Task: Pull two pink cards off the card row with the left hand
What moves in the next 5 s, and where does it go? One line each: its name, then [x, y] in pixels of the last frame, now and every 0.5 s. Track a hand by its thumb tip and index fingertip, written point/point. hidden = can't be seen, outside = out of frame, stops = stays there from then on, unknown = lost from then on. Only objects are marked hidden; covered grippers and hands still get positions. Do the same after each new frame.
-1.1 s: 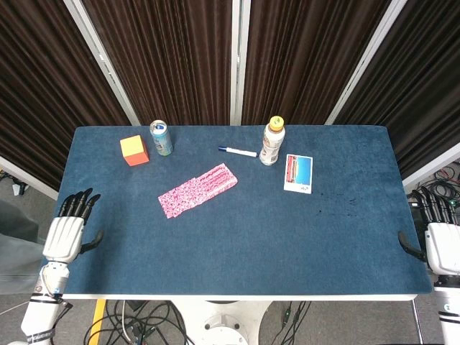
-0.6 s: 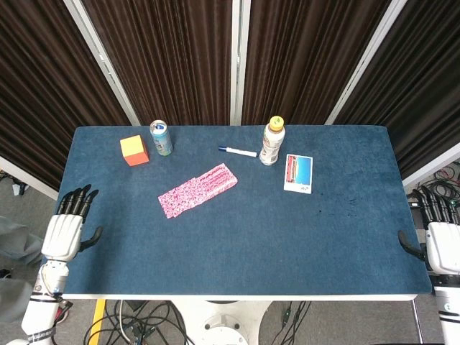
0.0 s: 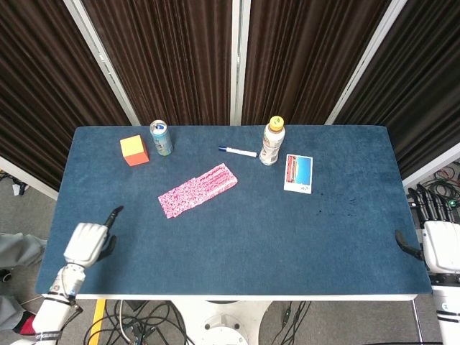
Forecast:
pink patterned card: [170, 205] [170, 205] [170, 205] [170, 205] [158, 198] [141, 190] [131, 188] stops
pink patterned card: [174, 203] [174, 203] [174, 203] [174, 203] [174, 203] [174, 203] [174, 203] [174, 203] [177, 205] [186, 220] [194, 235]
left robot hand: [114, 236]/[122, 207] [143, 239]/[155, 214] [156, 233]/[168, 211] [160, 228]/[171, 209] [151, 222]/[160, 203] [136, 214]/[142, 194] [139, 215]/[145, 194] [158, 220]/[166, 199] [165, 222]/[173, 203] [174, 239]/[183, 220] [173, 243]/[183, 222]
right robot hand: [397, 230]/[410, 188] [398, 228]/[410, 188] [402, 228]/[414, 188] [407, 229]/[419, 190] stops

